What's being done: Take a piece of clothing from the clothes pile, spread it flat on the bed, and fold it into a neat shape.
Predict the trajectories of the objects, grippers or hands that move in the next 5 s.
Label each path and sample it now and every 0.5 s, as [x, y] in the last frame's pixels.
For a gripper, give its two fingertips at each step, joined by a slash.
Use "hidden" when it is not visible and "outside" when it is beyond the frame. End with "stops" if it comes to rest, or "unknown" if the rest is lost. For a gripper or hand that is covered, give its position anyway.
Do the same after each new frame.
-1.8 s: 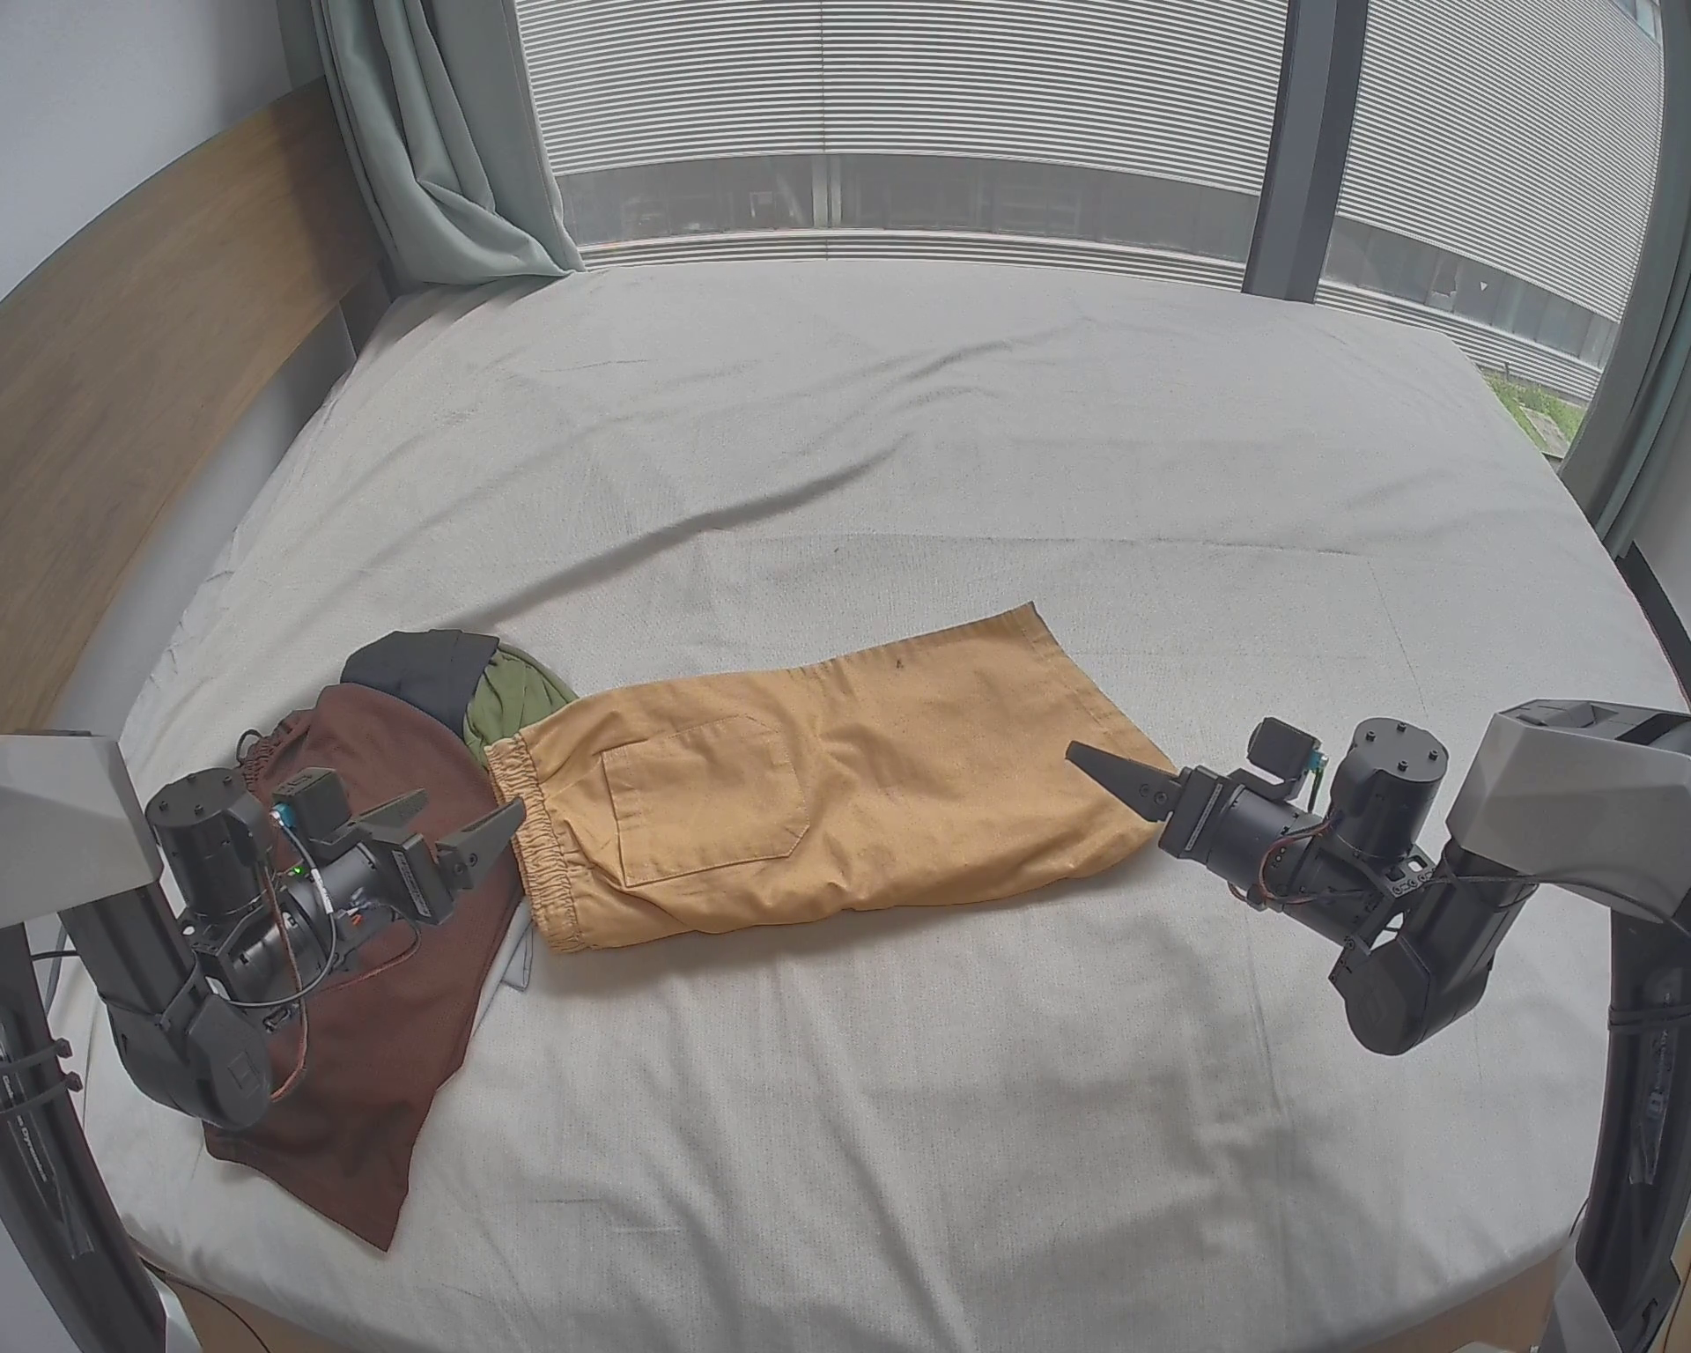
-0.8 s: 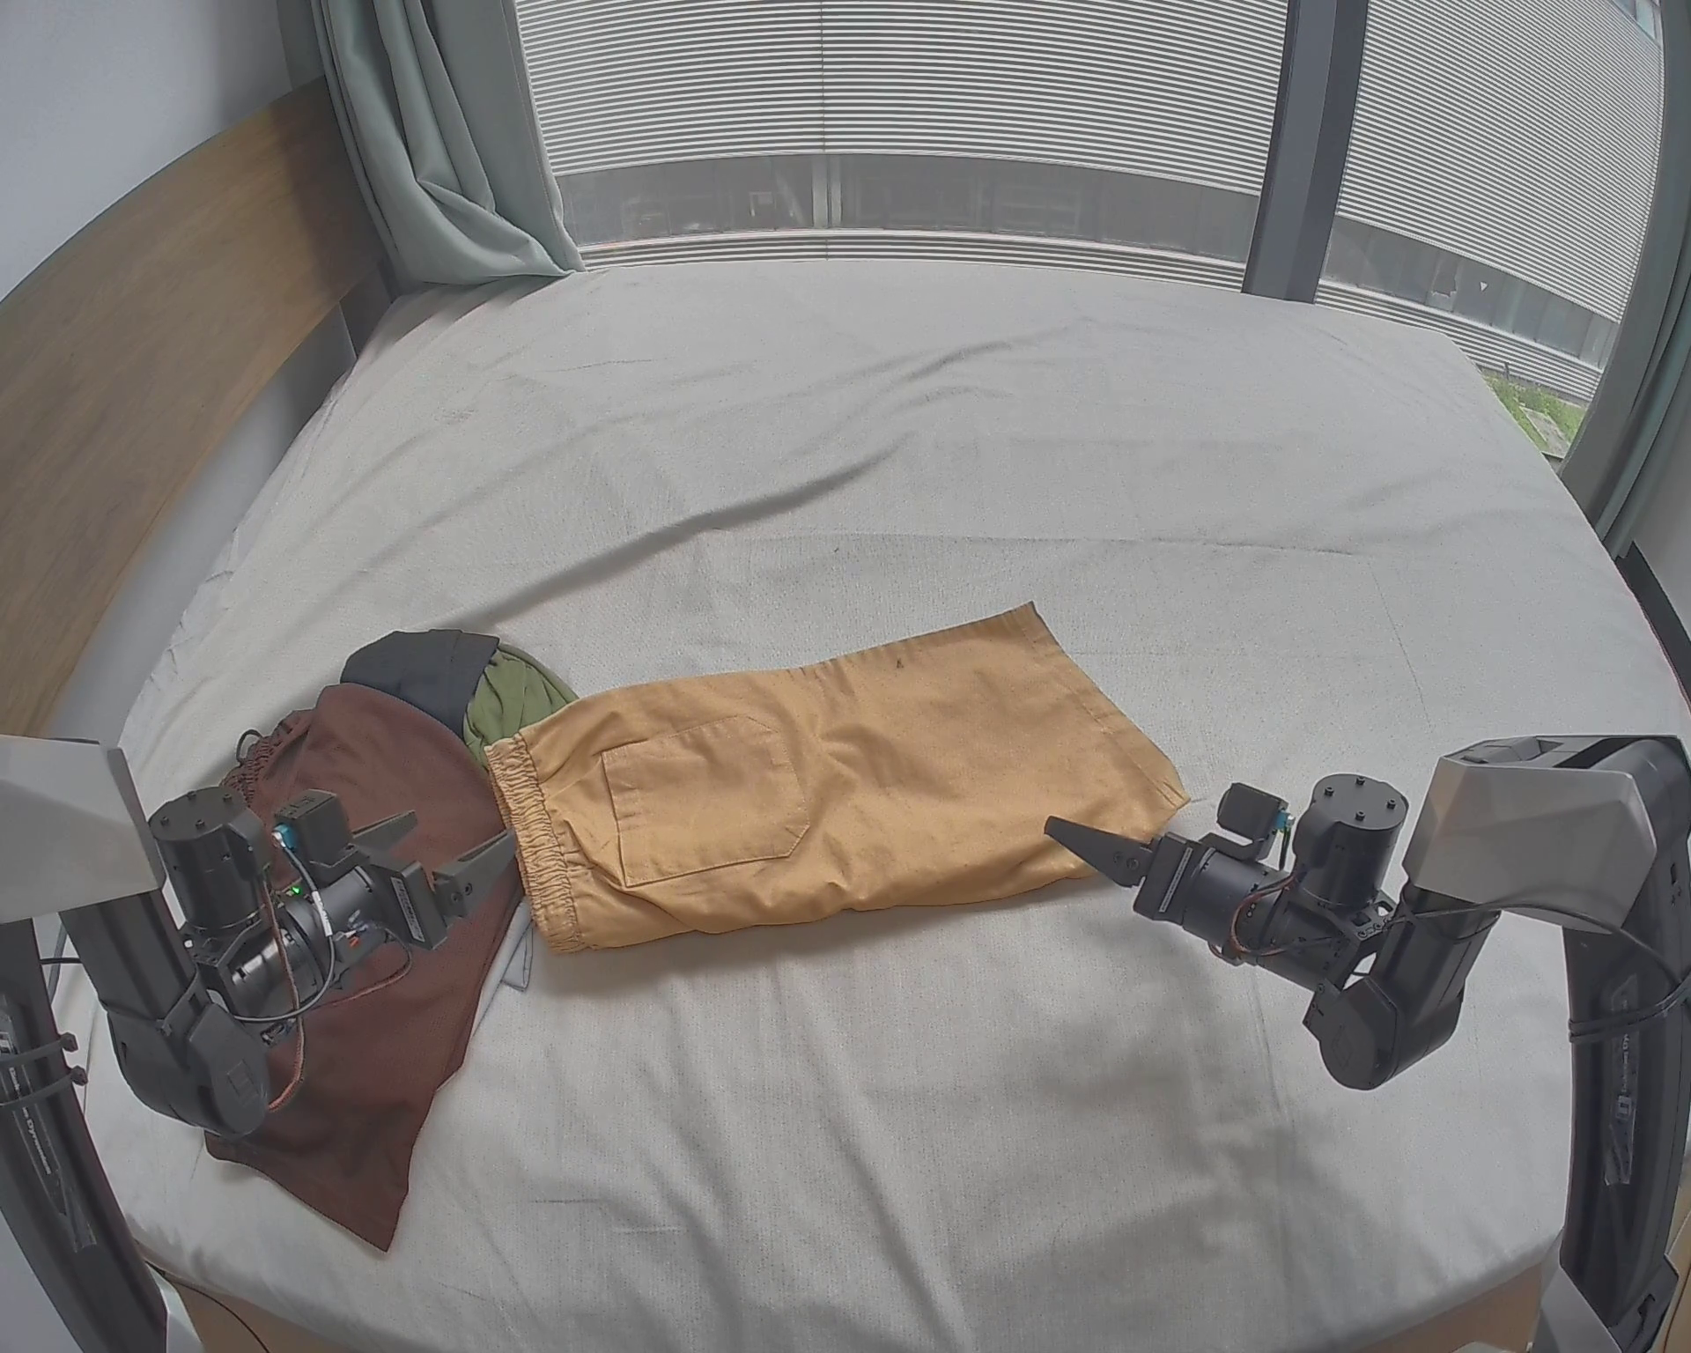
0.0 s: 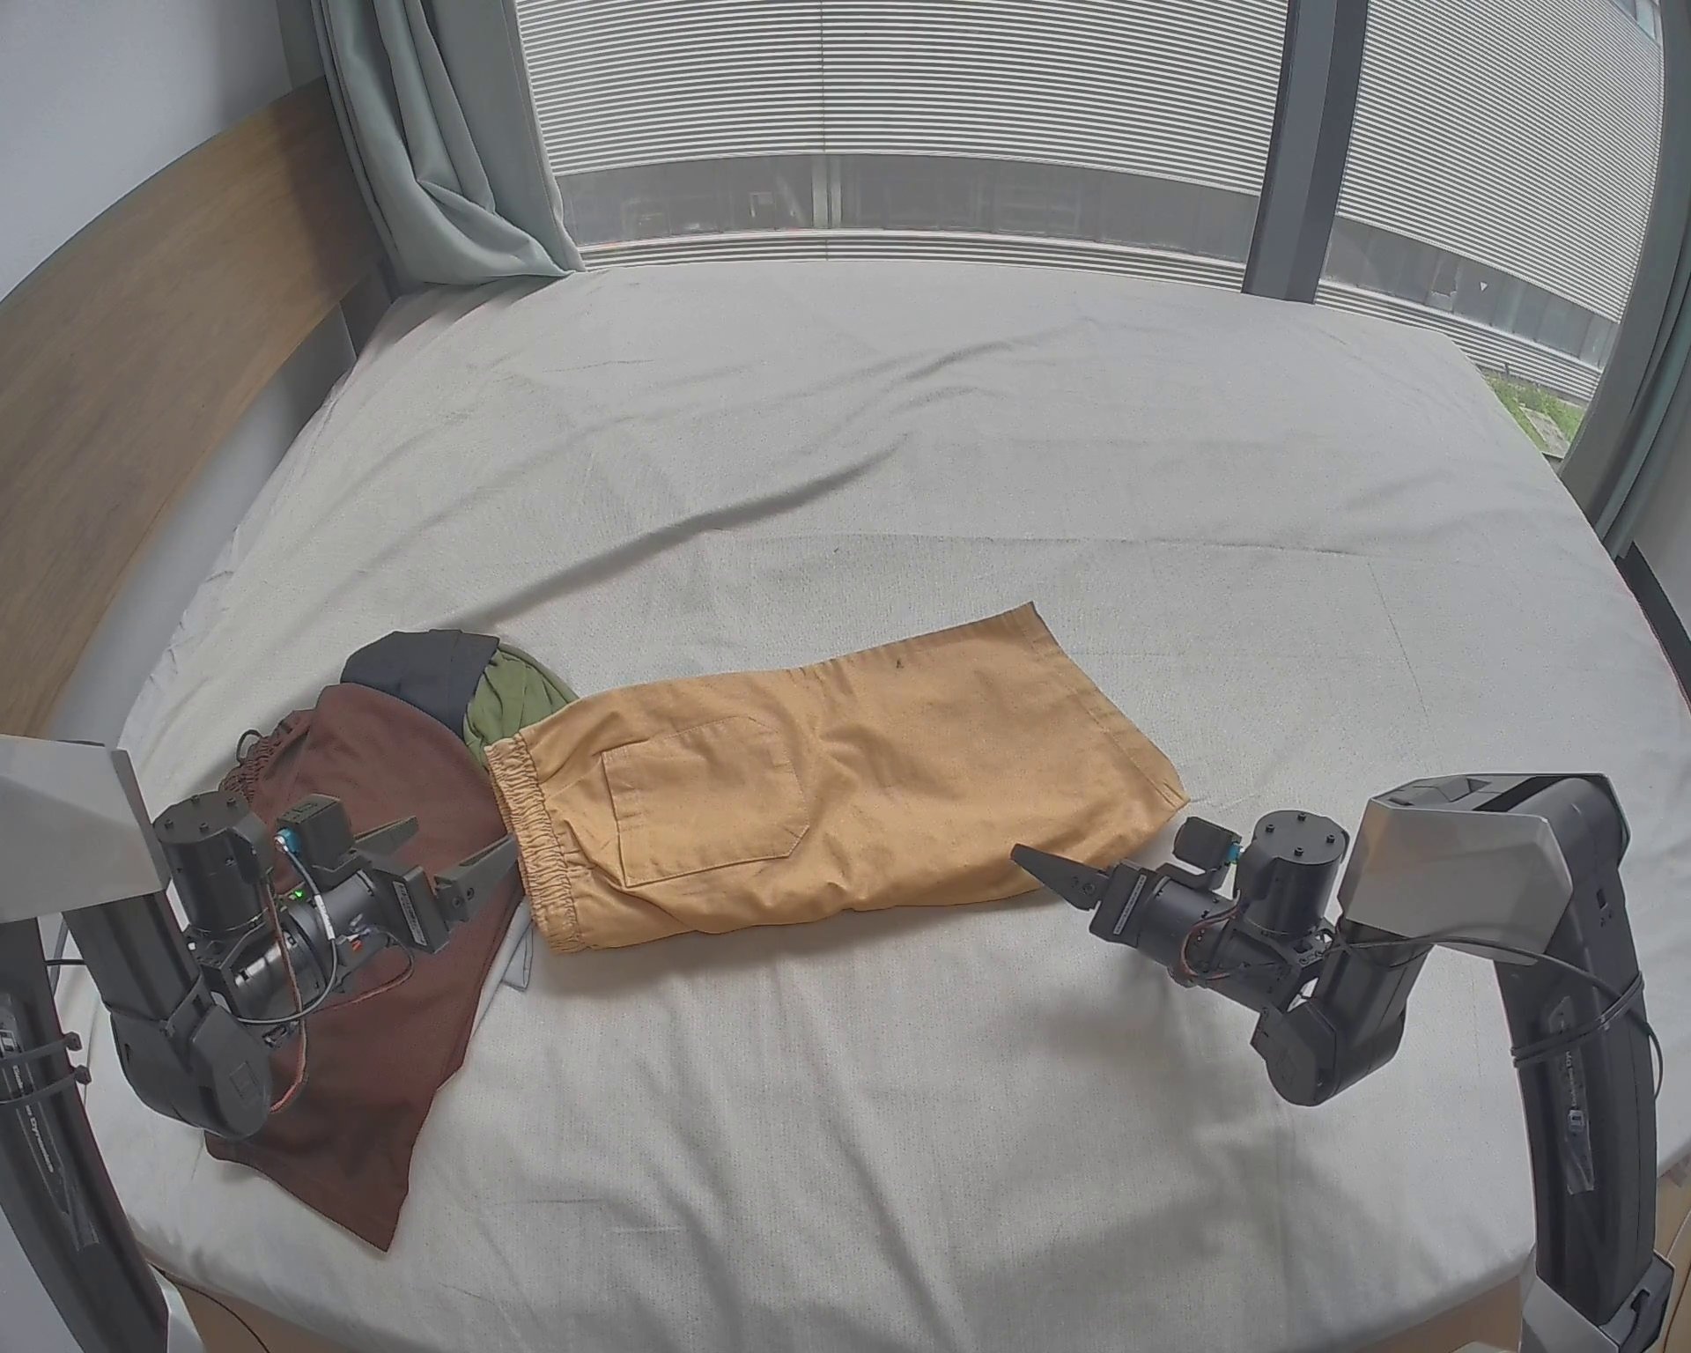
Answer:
tan shorts: [840, 787] [840, 787] [840, 787] [840, 787] [845, 793] [872, 825] [894, 858] [916, 891] [938, 925] stops
robot's left gripper: [418, 826]/[512, 845] [417, 824]/[512, 843] [419, 825]/[514, 844] [421, 831]/[515, 850] [424, 834]/[518, 852] [423, 820]/[514, 834] [436, 824]/[525, 839] [481, 861]/[566, 880] [505, 880]/[586, 905] stops
robot's right gripper: [1017, 847]/[1077, 865] [963, 836]/[1018, 867] [951, 816]/[1005, 851] [973, 845]/[977, 847] [979, 857]/[983, 860] [1008, 889]/[1012, 892] [1045, 948]/[1050, 951] [1076, 1015]/[1081, 1017] [1062, 1014]/[1106, 1033] [1034, 1075]/[1115, 1096] [1027, 1038]/[1106, 1053]

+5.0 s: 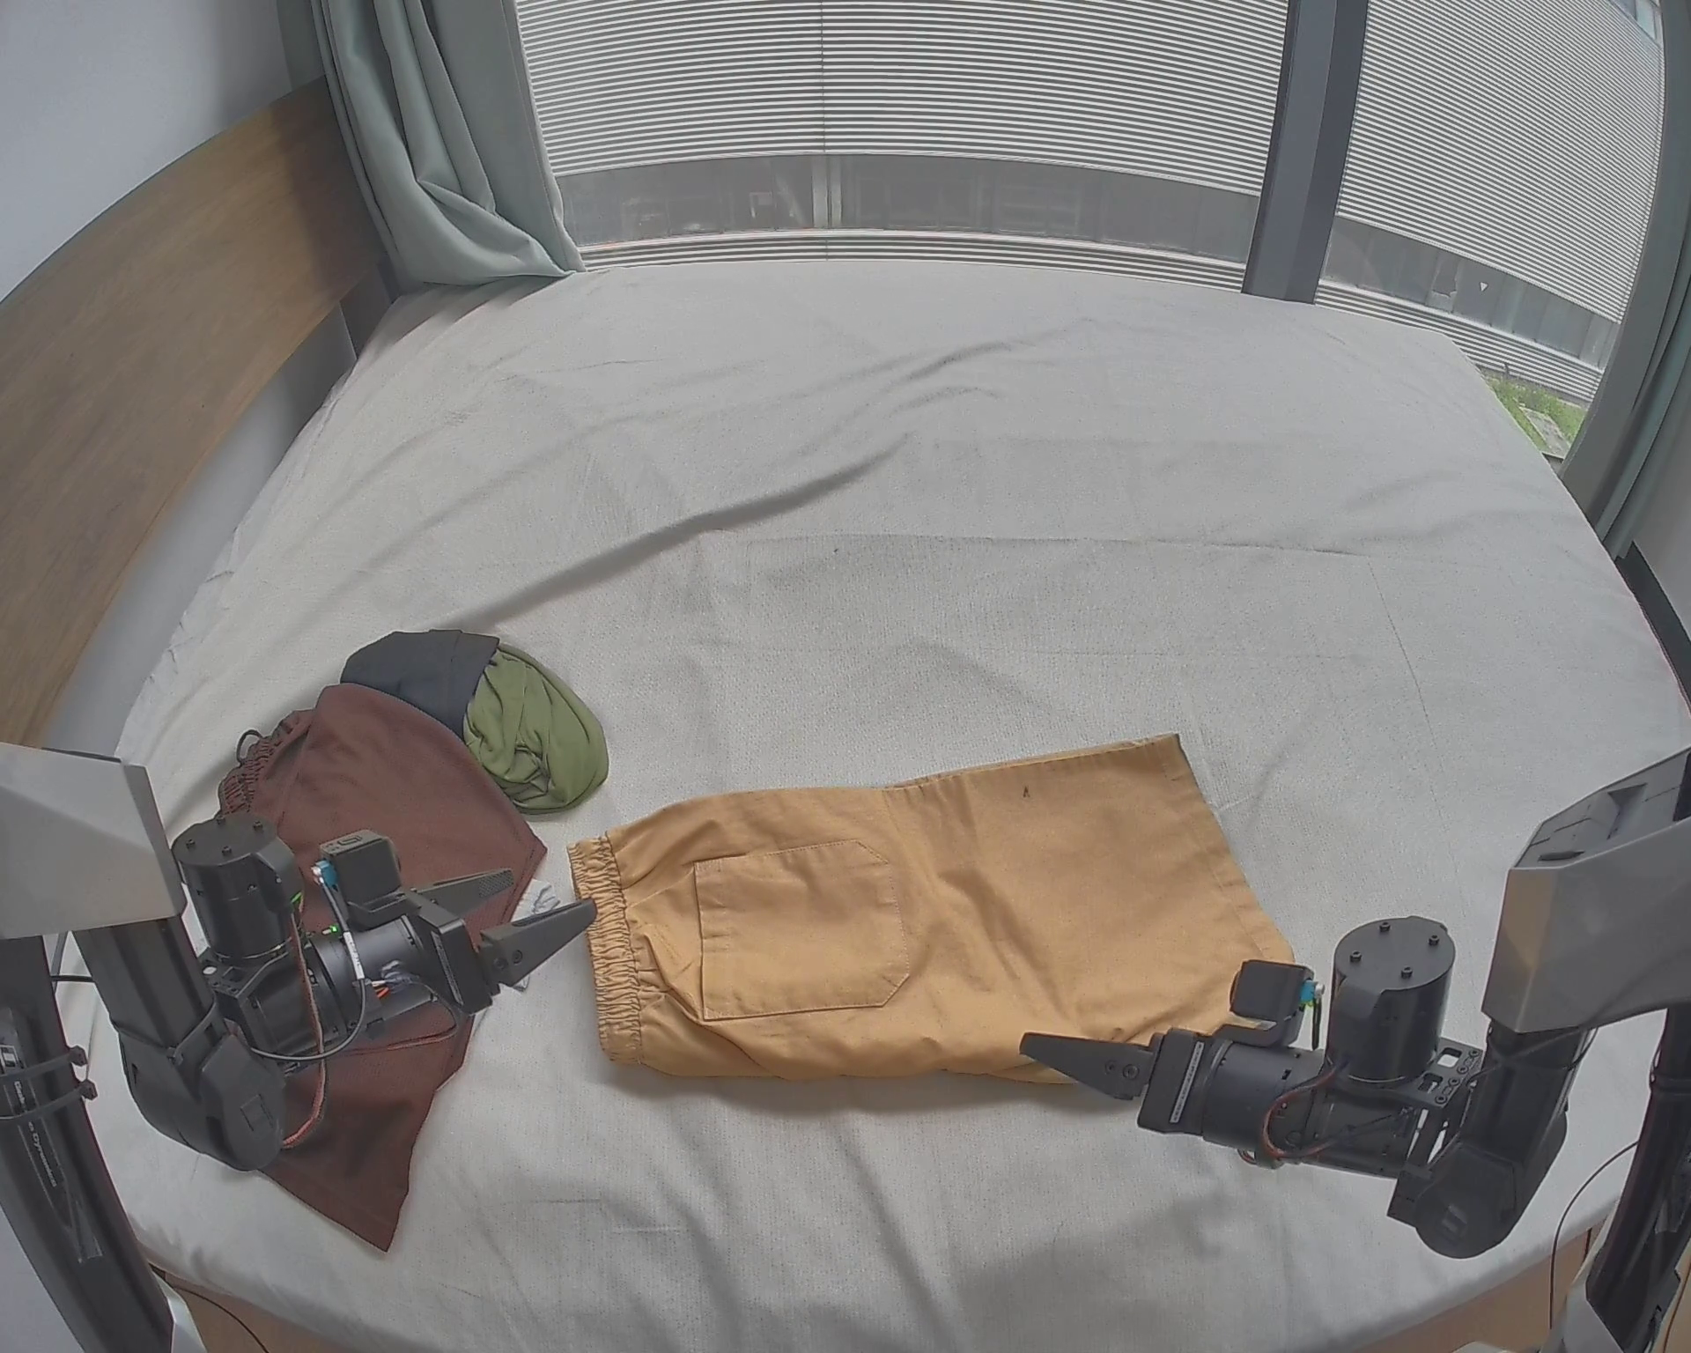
tan shorts: [938, 925] [938, 925] [938, 925] [938, 925] [938, 925] [938, 925] [938, 925] [938, 925] [935, 930] [919, 938] [893, 935]
robot's left gripper: [512, 879]/[591, 910] [512, 882]/[591, 914] [514, 887]/[593, 917] [534, 936]/[609, 953] [567, 984]/[640, 992] [600, 1016]/[668, 1010] [633, 997]/[697, 965] [651, 971]/[700, 940] [674, 970]/[683, 965] [658, 971]/[666, 966] [624, 941]/[631, 936]
robot's right gripper: [1027, 1038]/[1106, 1053] [1019, 961]/[1088, 961] [1055, 887]/[1118, 895] [1053, 892]/[1117, 902] [1048, 904]/[1113, 913] [1042, 914]/[1108, 923] [1035, 928]/[1102, 935] [1034, 932]/[1101, 939] [1032, 938]/[1101, 945] stops

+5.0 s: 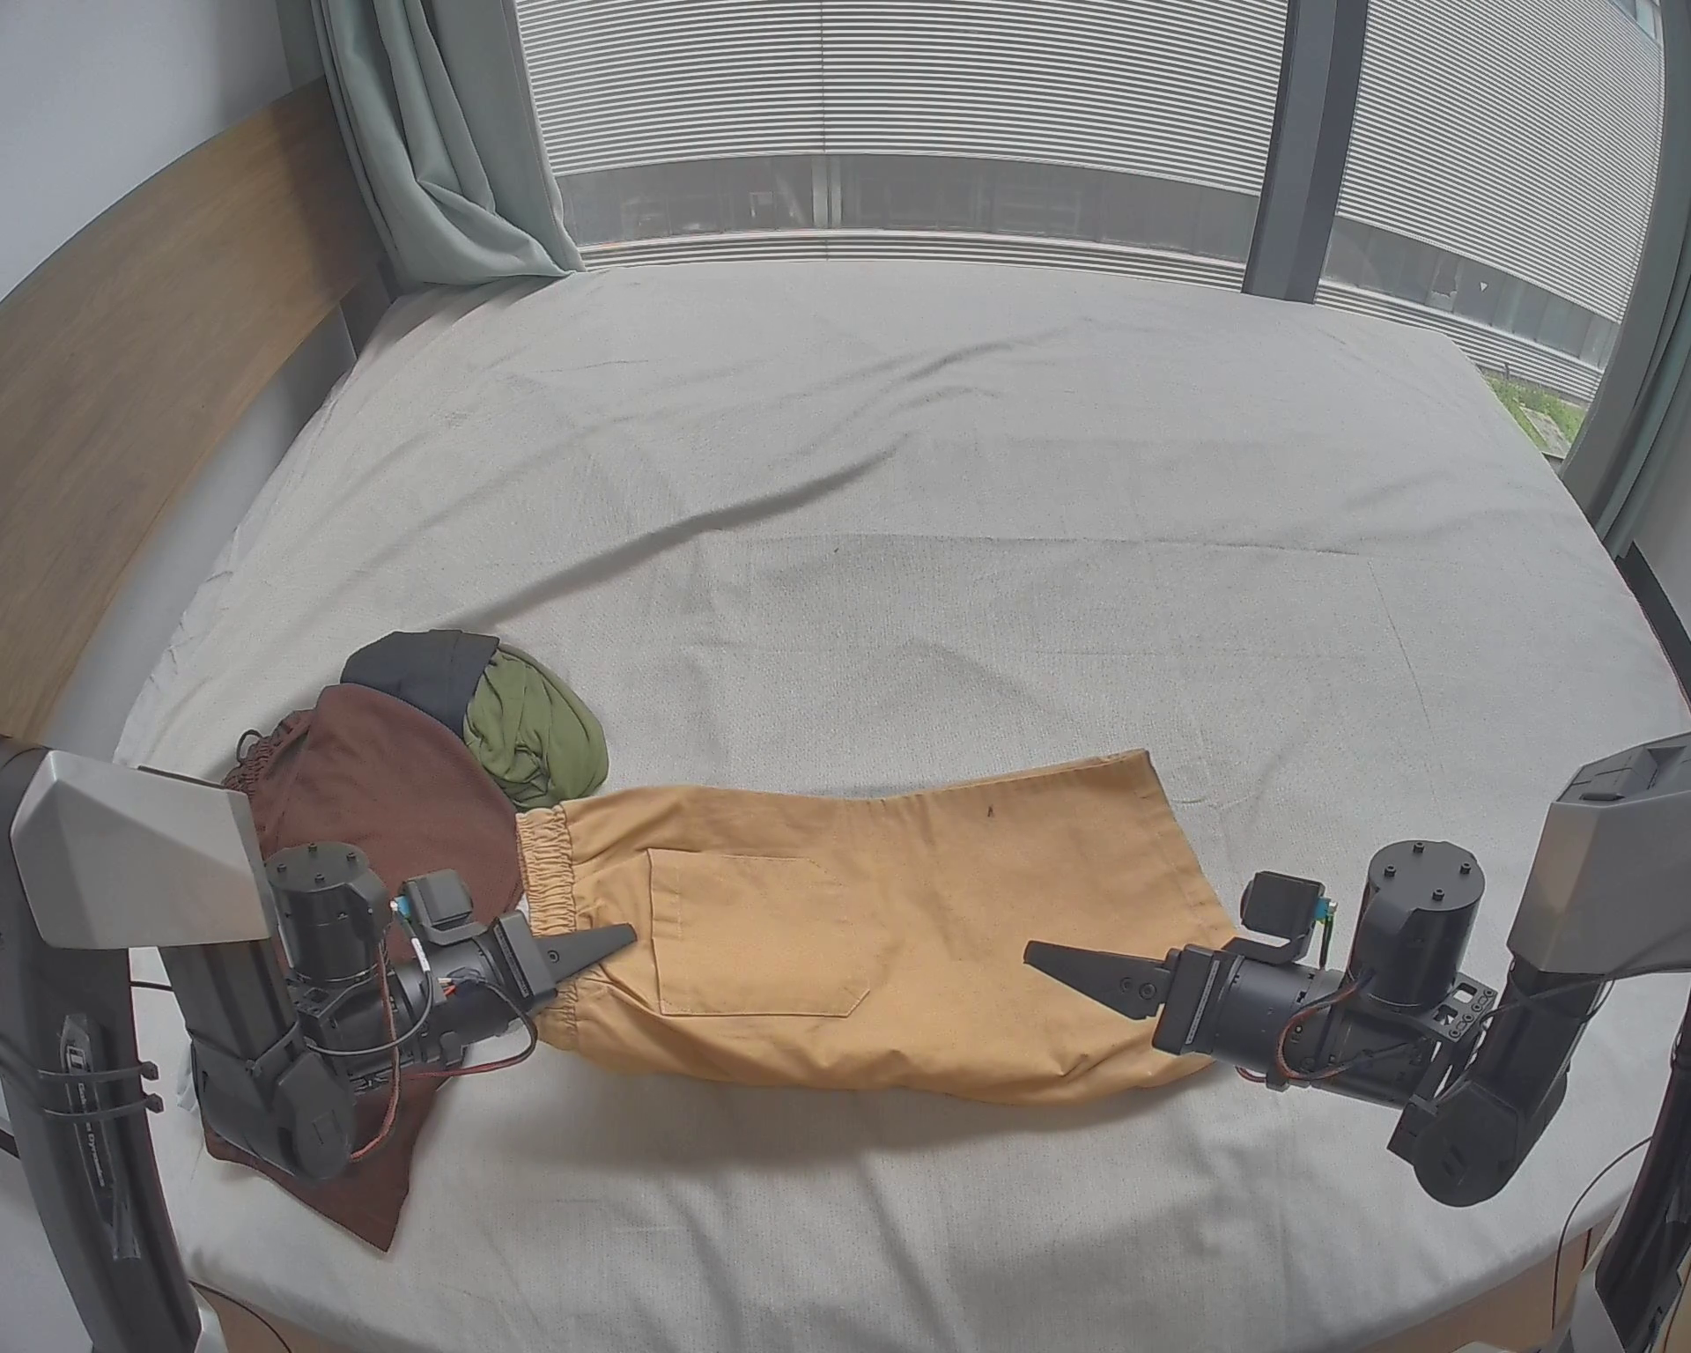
tan shorts: [893, 935] [856, 935] [820, 939] [793, 941] [811, 942] [829, 942] [851, 939] [871, 936] [891, 935] [919, 933] [948, 941]
robot's left gripper: [624, 941]/[631, 936] [584, 929]/[591, 924] [533, 919]/[538, 915] [512, 908]/[517, 904] [552, 901]/[558, 898] [582, 900]/[588, 897] [639, 888]/[646, 885] [688, 870]/[695, 868] [745, 868]/[753, 865] [823, 869]/[831, 865] [903, 885]/[912, 881]
robot's right gripper: [1032, 946]/[1100, 954] [1032, 948]/[1100, 955] [1031, 948]/[1100, 956] [1028, 953]/[1097, 959] [1029, 951]/[1098, 958] [1029, 952]/[1099, 959] [1040, 936]/[1108, 945] [1052, 918]/[1119, 928] [1059, 905]/[1124, 916] [1083, 865]/[1146, 881] [1095, 840]/[1156, 860]

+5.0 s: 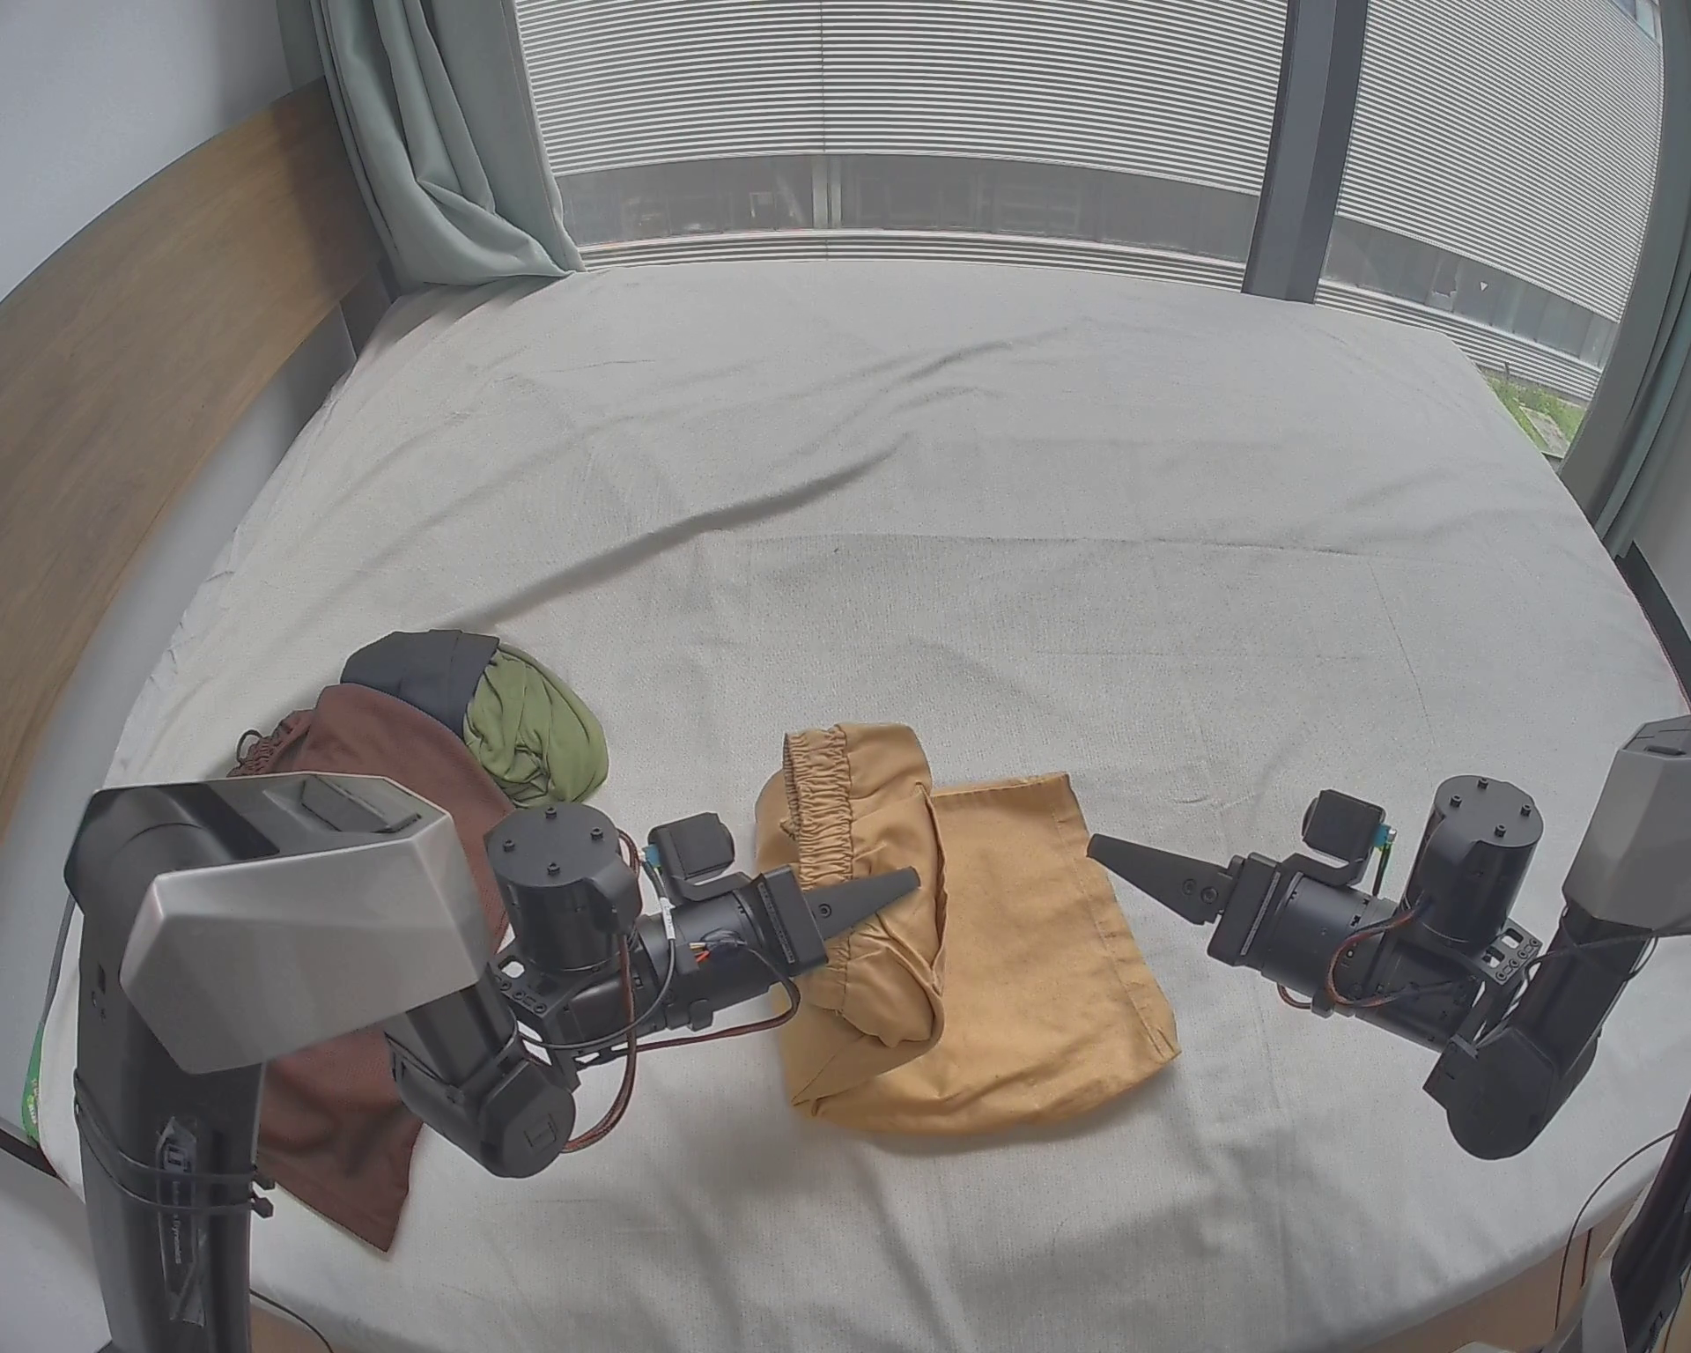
robot's left gripper: [903, 885]/[912, 881] [946, 909]/[954, 905] [923, 929]/[989, 898] [912, 930]/[982, 898] [853, 932]/[932, 918] [759, 896]/[841, 890] [584, 870]/[675, 906] [466, 849]/[541, 911] [444, 855]/[512, 948] [449, 867]/[517, 961] [464, 888]/[531, 984]
robot's right gripper: [1095, 840]/[1156, 860] [1097, 832]/[1158, 852] [1097, 830]/[1157, 850] [1097, 831]/[1157, 851] [1090, 843]/[1151, 861] [1082, 856]/[1144, 873] [1065, 877]/[1130, 889] [1055, 894]/[1121, 904] [1045, 923]/[1114, 933] [1058, 963]/[1133, 957] [1084, 989]/[1161, 986]

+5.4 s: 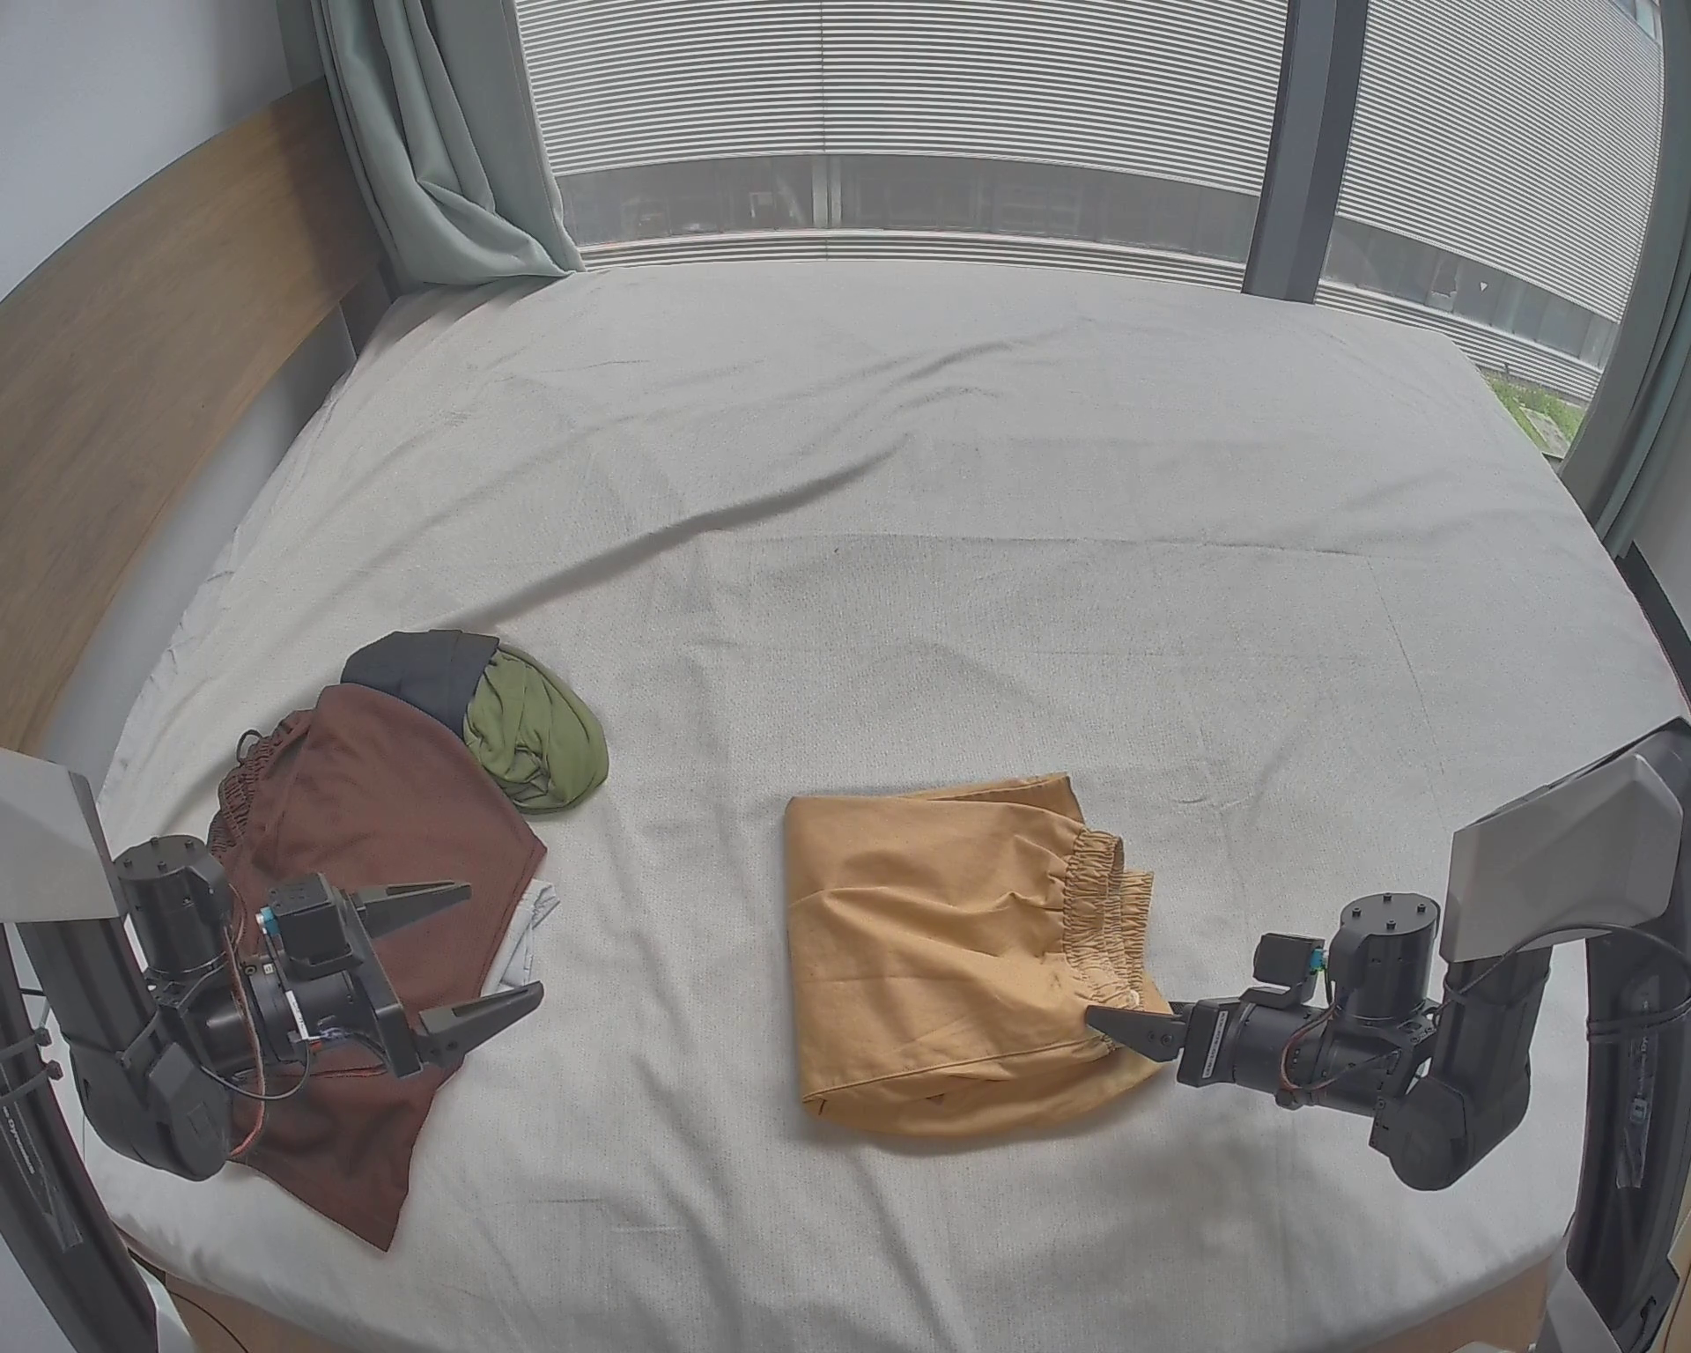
tan shorts: [970, 957] [970, 957] [970, 957] [970, 957] [970, 949] [967, 938] [952, 913] [938, 885] [933, 822] [927, 732] [943, 668]
robot's right gripper: [1091, 1008]/[1168, 1003] [1062, 1025]/[1140, 1020] [1013, 1021]/[1091, 1019] [1042, 1031]/[1061, 1030] [1047, 1030]/[1055, 1029] [1046, 986]/[1054, 985] [1017, 937]/[1024, 936] [1011, 859]/[1018, 858] [1009, 781]/[1016, 781] [1002, 690]/[1008, 691] [1012, 629]/[1018, 630]

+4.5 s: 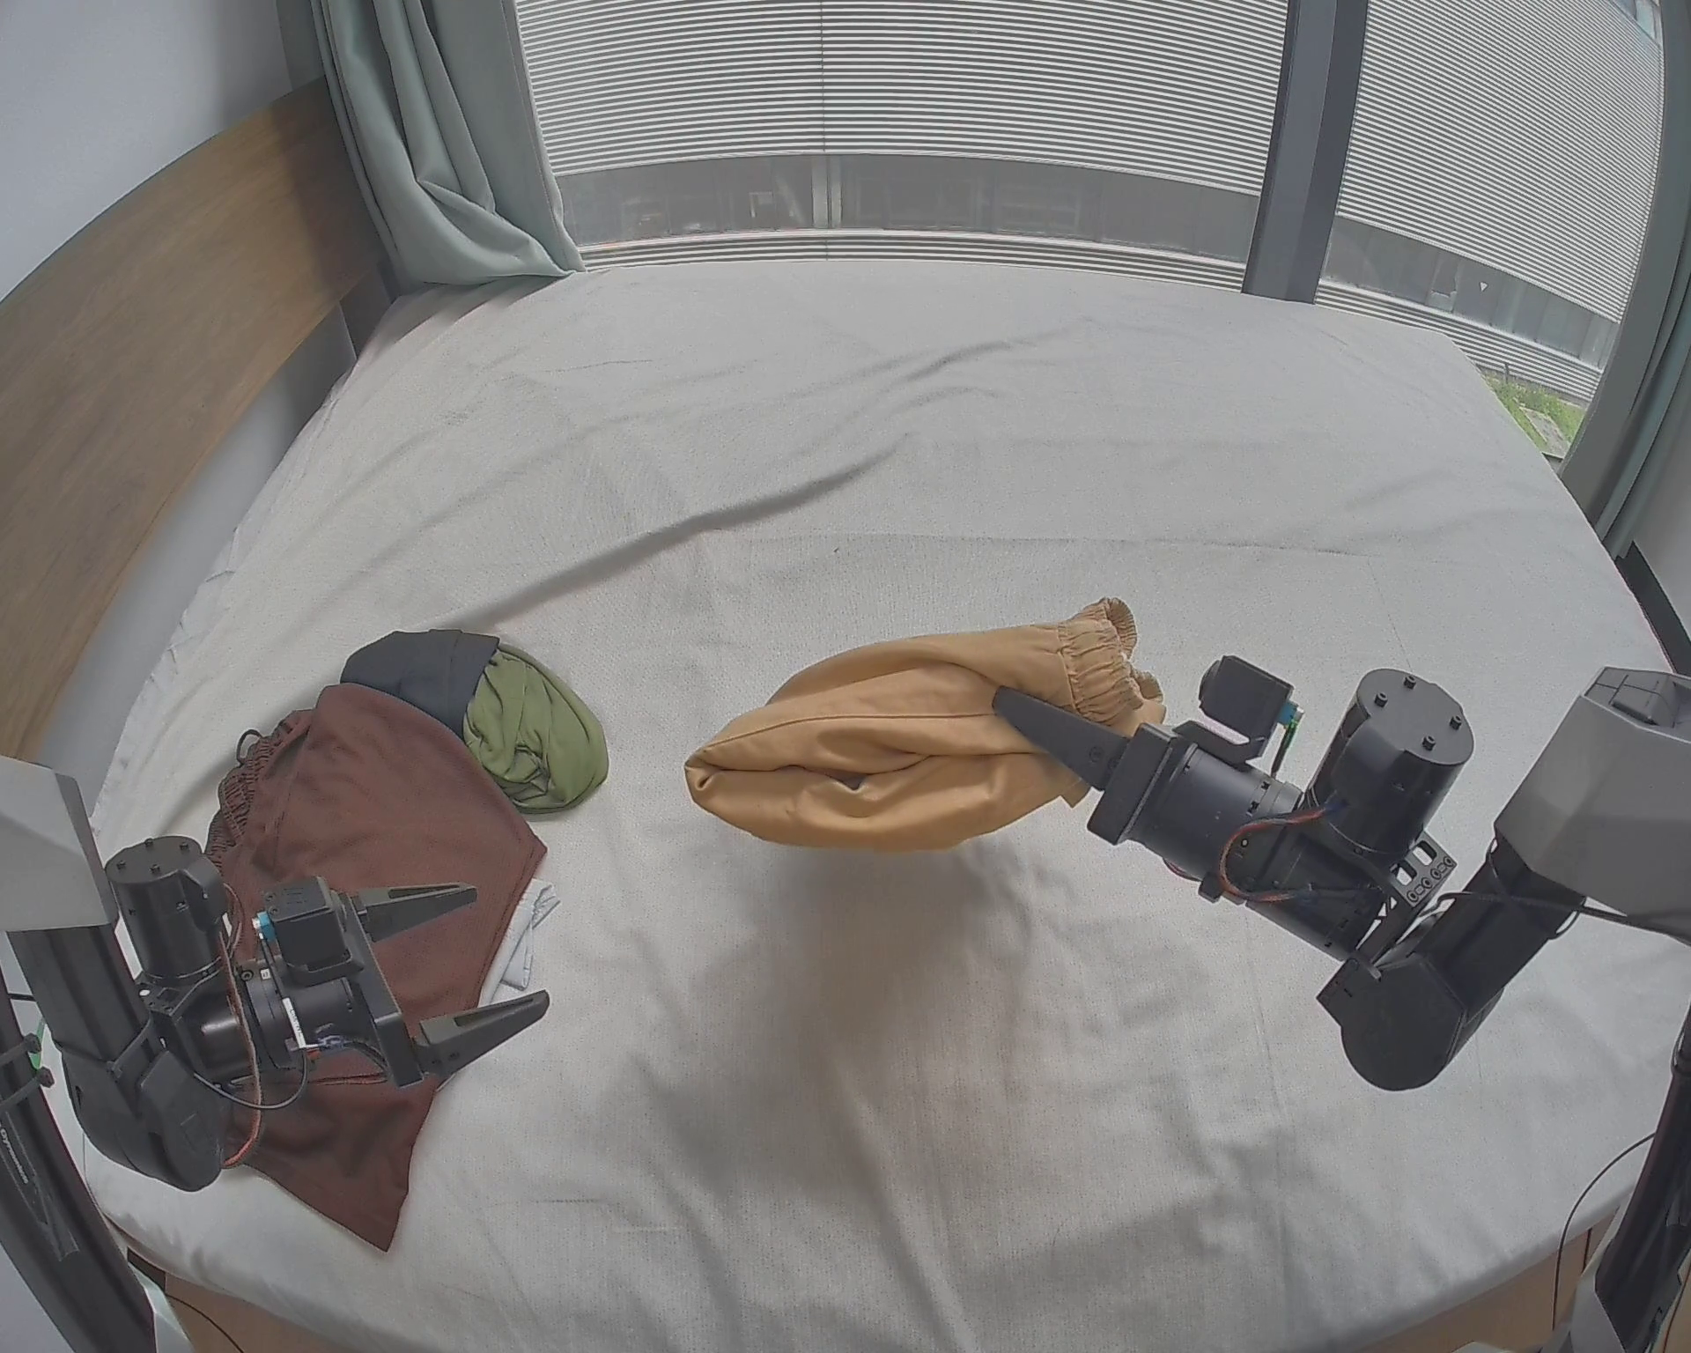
tan shorts: [927, 732] [943, 668] [948, 643] [948, 585] [946, 535] [946, 589] [944, 662] [945, 684] stops
robot's right gripper: [1002, 690]/[1008, 691] [1012, 629]/[1018, 630] [999, 604]/[1005, 606] [994, 531]/[1000, 534] [990, 470]/[996, 473] [995, 530]/[1001, 533] [991, 695]/[996, 697] [990, 755]/[999, 757] [970, 793]/[1030, 804] [889, 837]/[954, 834] [913, 673]/[970, 685]

